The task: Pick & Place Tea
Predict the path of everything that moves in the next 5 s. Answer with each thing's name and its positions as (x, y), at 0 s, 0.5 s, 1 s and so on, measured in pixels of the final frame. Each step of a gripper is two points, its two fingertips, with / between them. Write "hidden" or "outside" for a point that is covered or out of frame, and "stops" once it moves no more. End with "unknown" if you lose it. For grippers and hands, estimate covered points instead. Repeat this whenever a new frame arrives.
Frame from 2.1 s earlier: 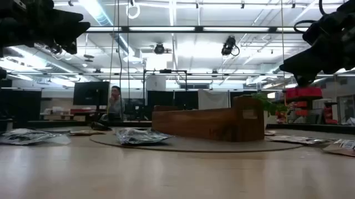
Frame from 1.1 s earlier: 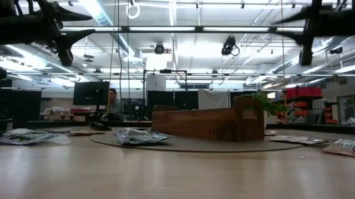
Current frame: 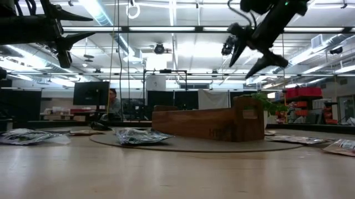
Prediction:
dark tea packet with green print: hidden hidden hidden hidden hidden hidden (234, 99) (235, 77) (233, 64) (232, 74) (230, 83)
robot's right gripper: (229, 69)/(245, 79) (225, 100)/(240, 107) (226, 114)/(241, 120) (224, 123)/(239, 129) (227, 127)/(235, 130) (230, 122)/(230, 122) (240, 88)/(240, 89) (245, 68)/(245, 68) (244, 49)/(244, 49) (233, 45)/(233, 45) (241, 66)/(241, 66)

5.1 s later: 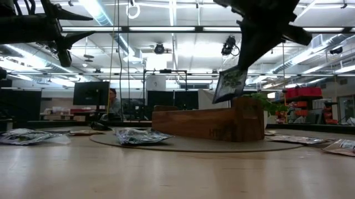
dark tea packet with green print: (230, 85) (237, 99) (239, 106) (240, 109) stops
robot's left gripper: (97, 32)/(95, 21) (97, 32)/(95, 21) (97, 32)/(95, 20) (97, 32)/(95, 20) (97, 32)/(95, 21) (97, 30)/(94, 19) (91, 20)/(85, 7) (79, 33)/(74, 18) (68, 74)/(63, 61) (46, 116)/(34, 102) (37, 136)/(23, 124)
robot's right gripper: (241, 70)/(241, 70) (246, 87)/(246, 87) (242, 94)/(242, 94) (242, 95)/(244, 95) (236, 89)/(245, 91) (215, 56)/(226, 64) (197, 34)/(205, 47) (206, 44)/(214, 56) stops

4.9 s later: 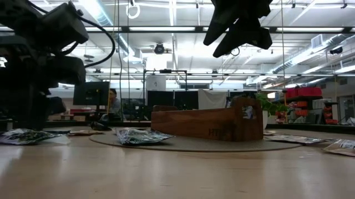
glossy foil tea packet: (30, 137) (25, 137) (72, 97) (124, 55) (149, 35) (151, 34) (154, 33) (159, 31) (168, 38) (213, 52) (233, 61)
robot's left gripper: (38, 133)/(25, 121) (32, 138)/(21, 130) (31, 132)/(31, 131) (105, 77)/(105, 77) (142, 45)/(142, 45) (141, 47)/(141, 47) (145, 43)/(145, 43) (149, 38)/(149, 38) (148, 41)/(148, 33) (147, 43)/(147, 30) (146, 45)/(146, 33)
robot's right gripper: (207, 46)/(215, 57) (206, 47)/(215, 57) (203, 46)/(212, 57) (178, 27)/(188, 42) (163, 12)/(171, 29) (167, 15)/(176, 31) (165, 18)/(173, 32) (168, 25)/(170, 29) (179, 31)/(179, 31) (223, 46)/(223, 46) (235, 55)/(235, 55)

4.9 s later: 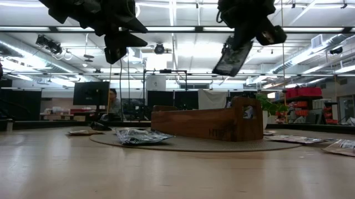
glossy foil tea packet: (233, 57) (236, 86) (234, 94) (234, 103) (236, 112) stops
robot's left gripper: (146, 45)/(146, 33) (145, 46)/(145, 34) (144, 48)/(144, 36) (143, 50)/(143, 38) (142, 49)/(142, 37) (133, 46)/(128, 34) (136, 75)/(131, 65) (148, 108)/(142, 101) (161, 128)/(155, 121) (146, 129)/(138, 121) (149, 129)/(141, 122)
robot's right gripper: (235, 52)/(235, 52) (237, 76)/(237, 76) (235, 86)/(235, 86) (236, 90)/(238, 91) (222, 79)/(230, 85) (189, 40)/(196, 52) (190, 4)/(197, 17) (206, 8)/(213, 21) (209, 9)/(216, 22) (211, 12)/(218, 24) (210, 12)/(217, 24)

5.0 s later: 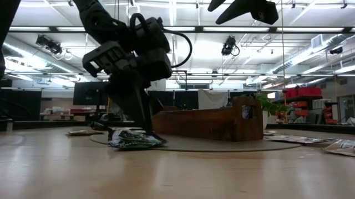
glossy foil tea packet: (136, 139) (134, 139) (134, 139) (129, 132) (146, 102) (162, 72) (179, 43) (174, 15) (175, 4) (182, 7) (199, 17)
robot's left gripper: (149, 129)/(141, 122) (149, 129)/(140, 123) (153, 130)/(143, 124) (147, 141)/(142, 138) (153, 124)/(153, 124) (160, 87)/(160, 87) (175, 36)/(175, 36) (168, 10)/(168, 10) (169, 3)/(169, 3) (170, 4)/(170, 3) (159, 25)/(157, 14)
robot's right gripper: (210, 12)/(217, 24) (210, 12)/(217, 24) (210, 12)/(217, 24) (211, 14)/(219, 26) (212, 16)/(220, 28) (213, 17)/(221, 28) (203, 3)/(210, 15) outside/(208, 14) outside/(194, 14) (187, 5)/(188, 6) (212, 10)/(212, 10)

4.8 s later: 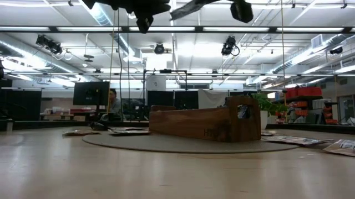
glossy foil tea packet: (187, 9) (218, 28) (231, 57) (230, 73) (224, 79) (227, 86) (230, 95) (227, 99) (226, 103) (225, 107) (225, 107)
robot's left gripper: (169, 9)/(168, 2) (145, 33)/(142, 21) (151, 1)/outside outside outside outside outside outside outside (116, 31)/(115, 25) (103, 83)/(104, 81)
robot's right gripper: (197, 6)/(197, 6) (229, 22)/(229, 22) (231, 48)/(231, 48) (226, 64)/(226, 64) (229, 70)/(229, 70) (225, 73)/(225, 73) (228, 86)/(228, 86) (227, 87)/(228, 88) (220, 82)/(229, 91) (178, 42)/(187, 55) (193, 42)/(200, 50)

